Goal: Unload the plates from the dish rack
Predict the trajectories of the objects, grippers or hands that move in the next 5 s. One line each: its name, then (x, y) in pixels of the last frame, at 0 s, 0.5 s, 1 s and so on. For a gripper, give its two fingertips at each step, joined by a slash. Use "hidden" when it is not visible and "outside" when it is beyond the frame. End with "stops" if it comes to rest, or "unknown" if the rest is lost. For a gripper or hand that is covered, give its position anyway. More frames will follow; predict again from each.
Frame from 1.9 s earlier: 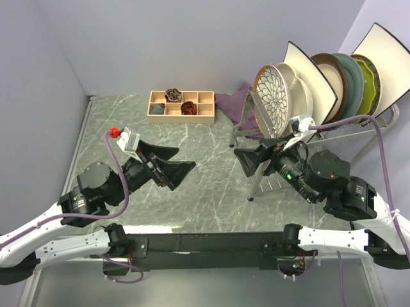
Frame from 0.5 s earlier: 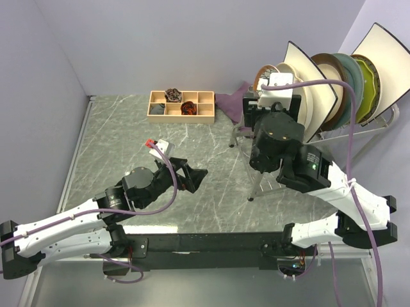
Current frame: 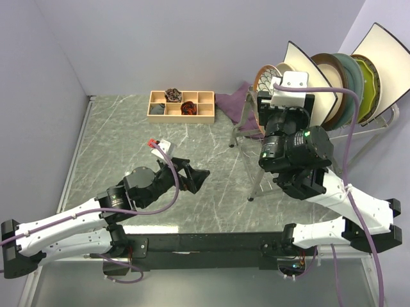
flower-patterned plate with brown rim: (272, 102) (272, 102) hidden (272, 102) (272, 102) (272, 102) (271, 102) (269, 101) hidden (269, 95) (272, 89)
robot's left gripper: (190, 161)/(209, 170) (192, 161)/(211, 171) (189, 160)/(208, 170) (190, 161)/(209, 171) (192, 163)/(211, 173) (192, 163)/(211, 173) (193, 163)/(212, 173) (192, 163)/(211, 172) (191, 162)/(211, 171) (197, 158)/(216, 166) (202, 145)/(221, 154)
robot's right gripper: (274, 99)/(300, 101) (266, 85)/(296, 87) (235, 68)/(263, 64) (259, 80)/(285, 78) (272, 93)/(295, 92) (273, 99)/(292, 98) (283, 98)/(293, 98) (281, 93)/(288, 92) (277, 86)/(283, 85) (280, 84)/(286, 83) (284, 80)/(289, 79)

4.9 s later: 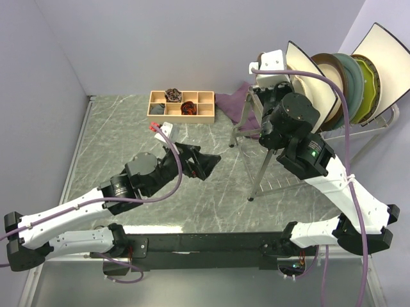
flower-patterned plate with brown rim: (272, 90) (275, 84) (274, 80) (269, 75) (260, 69) (226, 82) (200, 141) (195, 159) (194, 166) (196, 170) (194, 179)
robot's left gripper: (201, 147)/(220, 155) (201, 127)/(220, 135) (199, 107)/(217, 112) (197, 108)/(213, 112) (190, 109)/(206, 113) (175, 124)/(190, 128) (161, 142)/(174, 146) (166, 154)/(176, 155) (173, 163)/(179, 165) (178, 168)/(178, 168) (175, 178)/(176, 178)
robot's right gripper: (284, 80)/(289, 79) (291, 76)/(296, 75) (293, 73)/(297, 73) (293, 67)/(298, 66) (288, 57)/(293, 57) (246, 68)/(251, 67) (216, 127)/(219, 125) (209, 141)/(212, 139) (208, 147)/(211, 146) (211, 150)/(214, 149) (210, 145)/(219, 140)

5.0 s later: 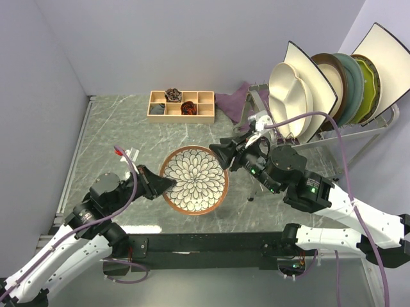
flower-patterned plate with brown rim: (194, 180) (189, 164) (136, 125) (115, 115) (113, 106) (118, 106) (122, 108) stops
robot's left gripper: (175, 180)/(175, 180) (175, 170)/(175, 170) (121, 133)/(121, 133) (107, 131)/(107, 130) (104, 115)/(104, 114) (115, 121)/(115, 120) (114, 123)/(116, 114) (103, 126)/(108, 107) (129, 106)/(141, 90) (169, 128)/(182, 129) (189, 152)/(203, 163)
robot's right gripper: (209, 144)/(219, 139) (199, 113)/(226, 100) (216, 133)/(241, 119) (232, 138)/(254, 124) (243, 136)/(264, 122) (234, 136)/(255, 122) (237, 136)/(258, 122) (245, 135)/(265, 121) (241, 137)/(262, 123) (236, 131)/(260, 119) (248, 114)/(279, 110)

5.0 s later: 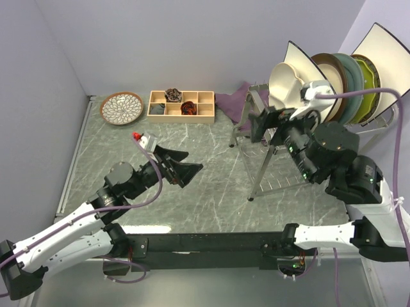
cream three-section plate: (291, 100) (291, 100) (291, 100) (291, 100) (291, 100) (290, 100) (288, 99) (285, 96) (283, 91) (282, 87) (284, 83)
robot's right gripper: (250, 112)/(282, 108) (281, 95)/(318, 96) (281, 92)/(310, 92) (294, 97)/(314, 98) (300, 100)/(315, 101) (306, 100)/(314, 100) (306, 95)/(313, 95) (302, 85)/(309, 84) (299, 79)/(306, 78) (295, 75)/(300, 74) (302, 66)/(307, 65)

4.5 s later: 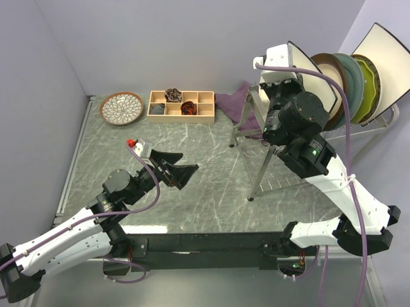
cream three-section plate: (282, 87) (284, 84) (285, 80) (287, 78) (287, 79) (285, 79) (282, 78) (279, 70) (270, 63) (237, 85) (196, 123)
robot's left gripper: (183, 154)/(197, 164) (182, 153)/(197, 163) (188, 144)/(204, 149) (197, 123)/(214, 127) (197, 107)/(212, 110) (204, 104)/(218, 108) (208, 102)/(222, 106) (207, 98)/(220, 103) (201, 96)/(215, 100) (176, 103)/(188, 103) (159, 131)/(172, 129)
robot's right gripper: (294, 75)/(300, 74) (301, 67)/(306, 66) (304, 59)/(309, 58) (302, 57)/(307, 56) (303, 56)/(308, 56) (301, 54)/(306, 54) (298, 52)/(303, 51) (296, 43)/(301, 42) (287, 33)/(292, 32) (249, 44)/(254, 43) (212, 98)/(216, 96)

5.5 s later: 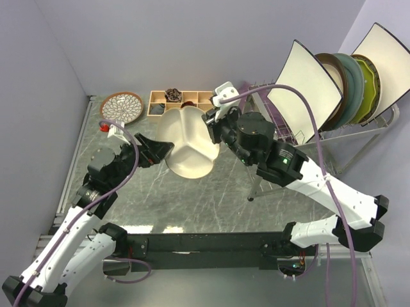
cream three-section plate: (188, 142) (184, 152) (180, 162) (181, 166) (184, 174) (181, 177) (153, 158) (119, 159) (112, 158) (109, 156) (108, 154)
robot's left gripper: (159, 146)/(172, 143) (158, 151)/(164, 154) (159, 159)/(160, 159) (163, 165)/(164, 165) (165, 171)/(167, 170) (161, 177)/(163, 176) (136, 166)/(138, 164) (104, 174)/(104, 170) (97, 178)/(97, 175) (96, 172)/(96, 169) (100, 171)/(99, 160)
robot's right gripper: (203, 114)/(206, 112) (199, 125)/(202, 123) (191, 131)/(194, 129) (193, 136)/(196, 134) (195, 123)/(201, 119) (182, 94)/(204, 82) (180, 113)/(202, 99) (200, 139)/(218, 123) (210, 153)/(227, 138) (212, 159)/(229, 144) (213, 157)/(230, 143)

